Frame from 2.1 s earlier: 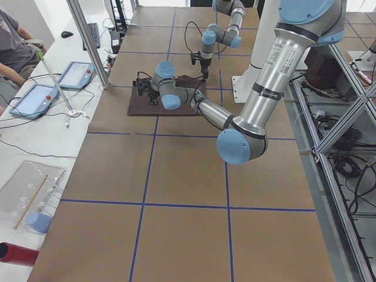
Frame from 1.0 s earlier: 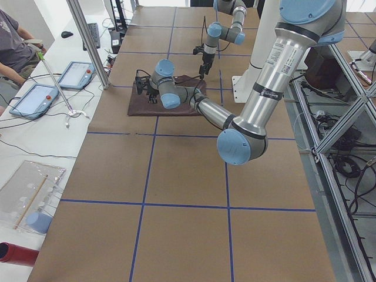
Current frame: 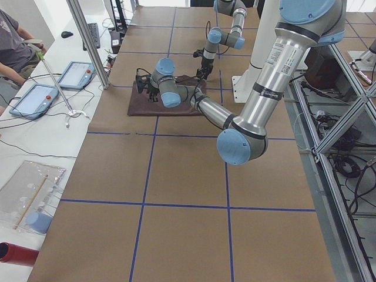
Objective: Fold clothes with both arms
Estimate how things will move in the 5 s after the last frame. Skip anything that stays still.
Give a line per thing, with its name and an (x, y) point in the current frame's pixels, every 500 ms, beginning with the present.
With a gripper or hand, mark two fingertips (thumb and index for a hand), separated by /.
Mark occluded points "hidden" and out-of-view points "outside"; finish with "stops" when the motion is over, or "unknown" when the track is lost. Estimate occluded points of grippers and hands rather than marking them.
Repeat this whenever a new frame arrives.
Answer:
dark brown T-shirt: (167, 96) (167, 96) (167, 96) (167, 96) (171, 95) (179, 92) (186, 89) stops
robot's left gripper: (149, 100)/(148, 93) (149, 100)/(148, 93) (149, 100)/(148, 93) (150, 100)/(148, 93) (150, 99)/(149, 92) (172, 92)/(169, 85) (201, 95)/(198, 89) (220, 104)/(216, 99) (228, 109)/(223, 104) stops
robot's right gripper: (199, 82)/(205, 80) (198, 83)/(204, 80) (199, 84)/(202, 83) (200, 83)/(201, 83) (201, 79)/(201, 79) (210, 74)/(210, 74) (217, 73)/(217, 73) stops

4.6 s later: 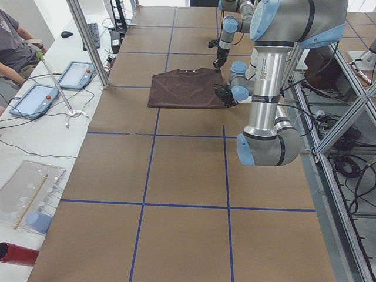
dark brown T-shirt: (186, 89) (186, 89) (186, 89) (186, 89) (186, 89) (186, 89) (186, 89) (187, 87) (187, 86) (183, 86) (177, 86)
robot's left gripper: (228, 108)/(225, 105) (227, 107)/(223, 103) (224, 104)/(221, 100) (223, 106)/(219, 101) (227, 109)/(223, 104) (228, 107)/(226, 104) (224, 100)/(224, 100) (225, 94)/(225, 94) (219, 85)/(219, 85) (187, 79)/(187, 79) (165, 89)/(165, 89)
robot's right gripper: (217, 72)/(217, 72) (217, 72)/(217, 72) (217, 72)/(217, 71) (217, 71)/(217, 71) (217, 71)/(217, 71) (217, 71)/(217, 71) (217, 71)/(217, 71) (218, 67)/(219, 66) (211, 58)/(211, 58) (188, 58)/(188, 58) (169, 65)/(170, 65)

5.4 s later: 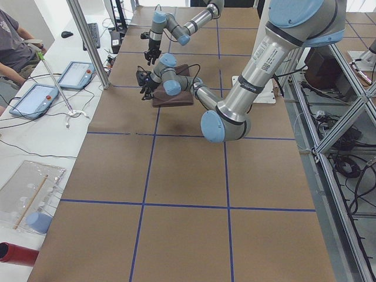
human hand on the left: (27, 81)/(26, 86) (27, 81)/(26, 86) (27, 81)/(26, 86) (27, 81)/(26, 86) (27, 81)/(26, 85) (29, 79)/(28, 83) (31, 75)/(30, 80) (30, 67)/(31, 72) (30, 59)/(33, 64) (31, 53)/(35, 58) (35, 53)/(39, 58)
human hand on the right: (42, 48)/(45, 52) (42, 48)/(45, 52) (41, 47)/(44, 51) (25, 30)/(25, 31) (12, 14)/(8, 14) (11, 13)/(6, 12) (12, 14)/(7, 14) (24, 26)/(22, 27) (36, 38)/(37, 39) (46, 48)/(50, 51) (47, 53)/(50, 56)
robot's left gripper: (143, 99)/(142, 94) (143, 108)/(143, 95) (125, 146)/(134, 132) (113, 194)/(125, 176) (135, 197)/(143, 176) (146, 196)/(152, 175) (150, 192)/(155, 172) (151, 194)/(155, 173) (150, 193)/(155, 172) (153, 192)/(157, 172) (159, 190)/(165, 170)
robot's right gripper: (150, 66)/(153, 65) (146, 50)/(153, 48) (155, 28)/(158, 24) (165, 9)/(167, 4) (174, 6)/(175, 2) (177, 7)/(177, 2) (177, 7)/(178, 3) stops

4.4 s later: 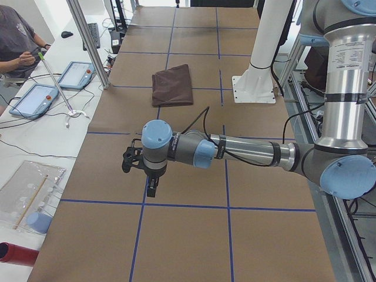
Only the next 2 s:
human hand on the left: (30, 53)/(35, 58) (34, 53)/(39, 58) (39, 53)/(43, 59) (41, 55)/(45, 60) (42, 57)/(46, 62)
human hand on the right: (46, 48)/(50, 50) (47, 52)/(50, 55) (47, 57)/(49, 60) (47, 59)/(49, 63) (47, 59)/(49, 64)
robot's left gripper: (152, 193)/(157, 173) (159, 190)/(164, 169) (161, 194)/(166, 173) (159, 199)/(165, 178) (156, 195)/(162, 175)

